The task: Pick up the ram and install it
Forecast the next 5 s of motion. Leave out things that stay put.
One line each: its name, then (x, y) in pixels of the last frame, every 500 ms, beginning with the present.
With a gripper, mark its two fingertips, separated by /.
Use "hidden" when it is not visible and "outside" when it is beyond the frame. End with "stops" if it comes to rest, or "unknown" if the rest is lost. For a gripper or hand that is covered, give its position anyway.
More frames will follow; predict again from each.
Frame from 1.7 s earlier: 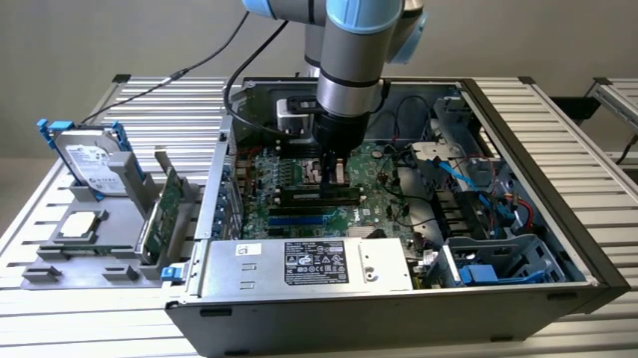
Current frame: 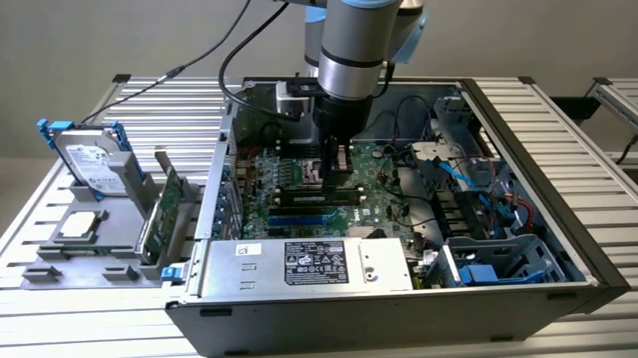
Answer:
gripper: (325, 176)/(328, 193) (325, 181)/(327, 189) (326, 185)/(326, 185) (326, 185)/(326, 185) (326, 185)/(326, 185) (325, 187)/(325, 187) stops

